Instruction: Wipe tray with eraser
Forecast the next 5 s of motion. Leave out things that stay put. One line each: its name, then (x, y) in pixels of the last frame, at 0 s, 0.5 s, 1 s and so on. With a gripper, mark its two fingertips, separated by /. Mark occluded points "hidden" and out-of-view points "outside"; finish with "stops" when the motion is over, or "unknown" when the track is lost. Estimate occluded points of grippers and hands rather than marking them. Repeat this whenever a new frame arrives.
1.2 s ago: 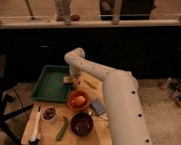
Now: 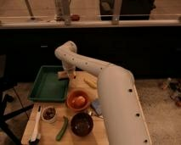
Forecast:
wooden eraser: (65, 76) (60, 77) (54, 80) (51, 83) (51, 84) (51, 85) (52, 86) (54, 86) (55, 86) (54, 85) (53, 86)
robot's right gripper: (70, 77)/(70, 76) (65, 77)/(65, 76) (59, 80)/(58, 78) (56, 83)/(55, 82) (56, 85)/(56, 83) (57, 86)/(56, 85) (57, 87)/(56, 86) (58, 87)/(57, 86) (60, 86)/(59, 85) (60, 86)/(59, 85) (57, 87)/(56, 86)

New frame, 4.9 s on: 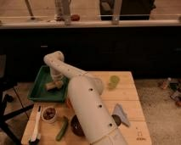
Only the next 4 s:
robot's right gripper: (57, 87)/(57, 86) (57, 89)/(57, 88) (60, 87)/(60, 87) (58, 86)/(57, 85) (56, 88)/(56, 87) (60, 89)/(59, 88) (61, 88)/(60, 87) (61, 88)/(60, 87) (60, 90)/(59, 89)

